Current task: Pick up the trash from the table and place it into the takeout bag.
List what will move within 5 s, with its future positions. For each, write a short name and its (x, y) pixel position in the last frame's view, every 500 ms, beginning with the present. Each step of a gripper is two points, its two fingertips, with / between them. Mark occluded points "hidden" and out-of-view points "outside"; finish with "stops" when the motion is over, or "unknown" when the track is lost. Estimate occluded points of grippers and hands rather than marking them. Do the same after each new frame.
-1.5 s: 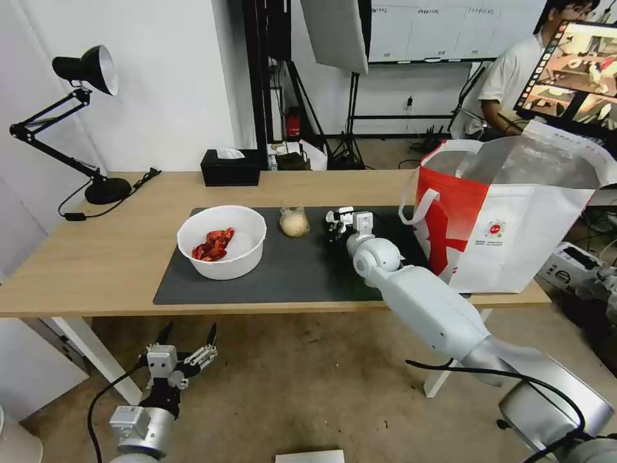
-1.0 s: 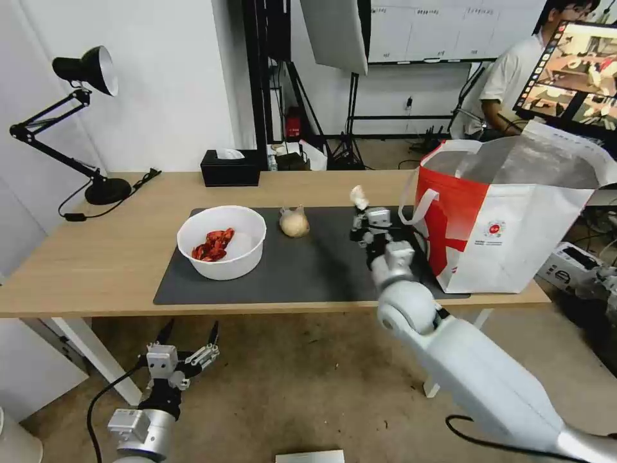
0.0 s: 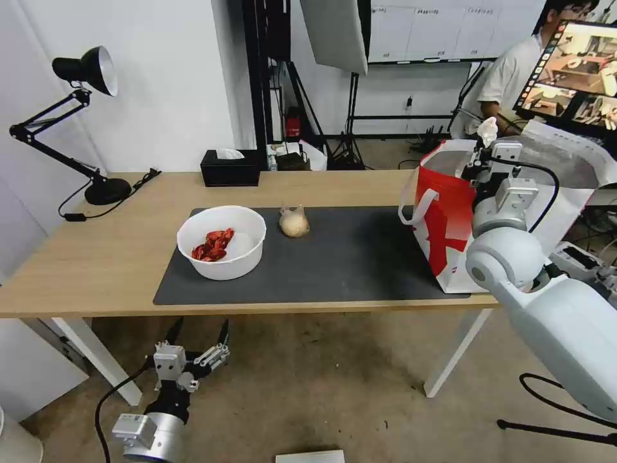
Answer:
robot's left gripper: (180, 320)/(227, 321) (183, 318)/(230, 320) (182, 316)/(229, 318) (182, 316)/(229, 317) (182, 317)/(229, 319) (175, 330)/(221, 332) (174, 332)/(221, 334) (176, 330)/(223, 333) (176, 329)/(223, 331) (175, 325)/(222, 326) (168, 328)/(216, 328)
robot's right gripper: (490, 136)/(481, 136) (503, 139)/(464, 139) (500, 144)/(447, 143) (427, 179)/(382, 191) (408, 252)/(366, 272) (408, 310)/(367, 326) (409, 314)/(368, 329) (408, 318)/(367, 332) (400, 300)/(360, 314) (373, 208)/(336, 224) (327, 177)/(295, 184)

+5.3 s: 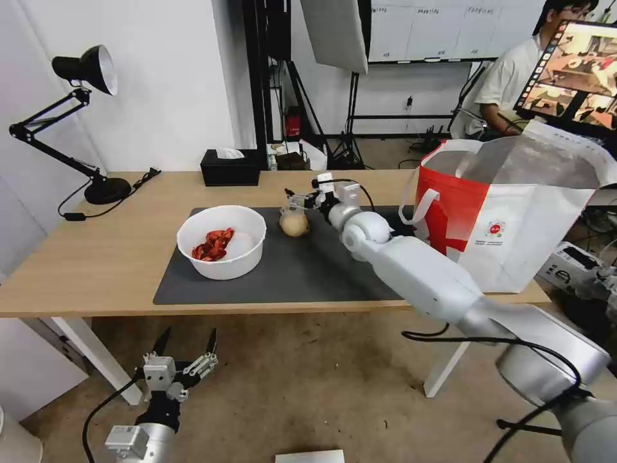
beige plastic-wrapped wad: (294, 223) (294, 223) (293, 222) (292, 221) (315, 188) (385, 146) (473, 111) (506, 125) (511, 134) hidden hidden
robot's left gripper: (168, 330)/(215, 330) (168, 331)/(215, 331) (167, 332)/(214, 331) (166, 332)/(213, 331) (167, 330)/(214, 330) (174, 330)/(221, 331) (177, 327)/(225, 329) (188, 329)/(237, 332) stops
robot's right gripper: (316, 183)/(286, 190) (305, 201)/(276, 211) (303, 211)/(275, 223) (300, 218)/(282, 226) (305, 200)/(302, 202) (374, 141)/(370, 142) (485, 111)/(480, 112) (511, 131)/(506, 132) (529, 137)/(493, 141) (542, 137)/(480, 145) (536, 138)/(476, 147)

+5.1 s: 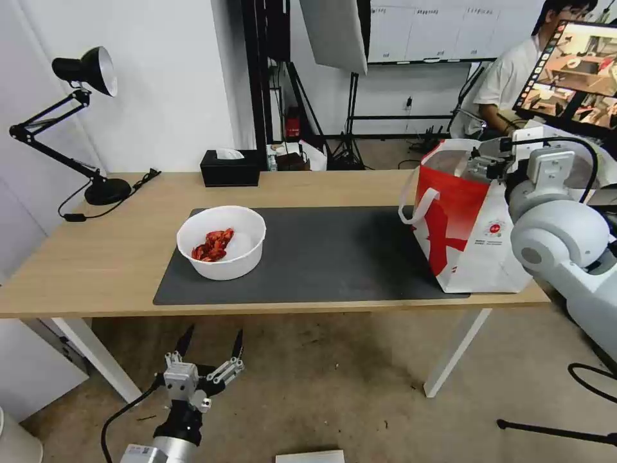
robot's left gripper: (192, 327)/(242, 331) (192, 327)/(241, 331) (192, 327)/(242, 332) (190, 329)/(240, 332) (188, 330)/(238, 334) (191, 335)/(241, 339) (193, 335)/(242, 340) (193, 334)/(242, 338) (187, 325)/(235, 328) (132, 253)/(180, 253) (150, 234)/(188, 231)
robot's right gripper: (534, 139)/(475, 148) (526, 133)/(467, 140) (451, 145)/(405, 153) (402, 194)/(366, 207) (409, 238)/(375, 254) (423, 279)/(383, 295) (423, 297)/(383, 311) stops

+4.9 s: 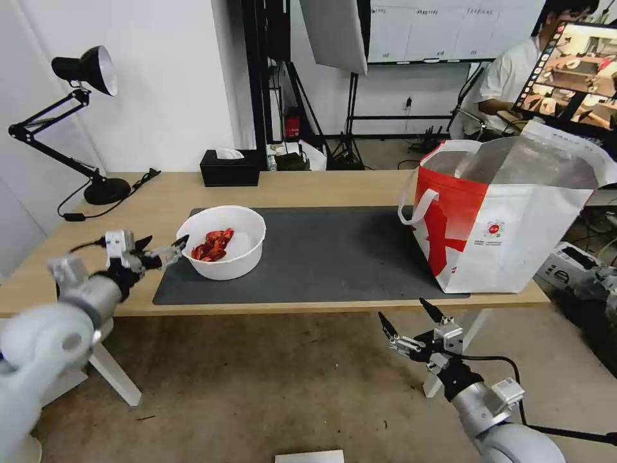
white bowl with crayfish shells: (222, 242) (222, 242) (222, 242) (222, 245) (223, 248) (224, 252) (228, 252) (259, 194) (312, 150) (388, 122) (448, 105)
robot's left gripper: (149, 237)/(188, 235) (157, 242)/(192, 236) (167, 241)/(200, 235) (169, 244)/(202, 237) (178, 241)/(197, 237) (191, 241)/(192, 240) (196, 236)/(196, 236) (215, 167)/(215, 167) (277, 127)/(277, 127) (356, 86)/(356, 86) (414, 85)/(414, 85)

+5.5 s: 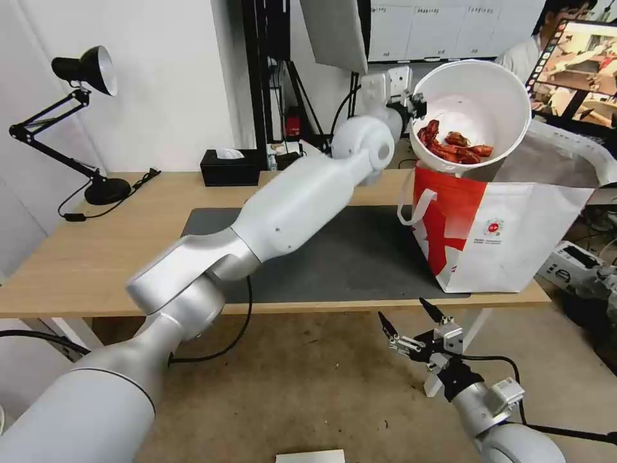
white bowl with crayfish shells: (470, 117) (472, 126) (485, 137) (491, 168) (490, 185) (481, 217) (479, 224) stops
robot's left gripper: (422, 92)/(422, 92) (434, 95)/(434, 96) (453, 102)/(453, 102) (463, 131)/(463, 131) (463, 150)/(463, 150) (454, 151)/(472, 161) (416, 118)/(458, 135) (318, 141)/(359, 151) (235, 181)/(276, 190) (161, 253)/(208, 259) (161, 313)/(207, 317)

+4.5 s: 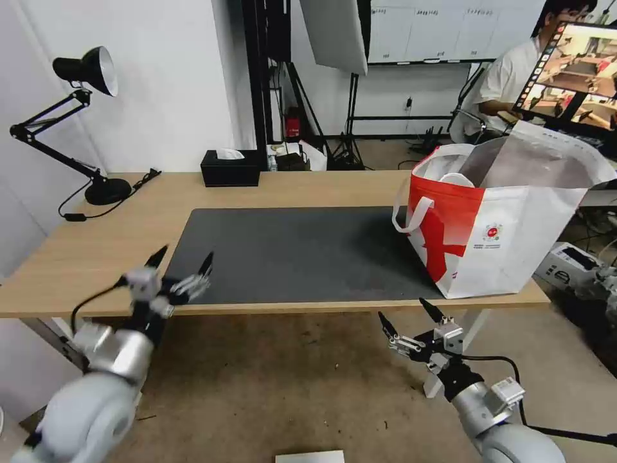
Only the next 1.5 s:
robot's left gripper: (161, 253)/(208, 259) (161, 313)/(207, 317) stops

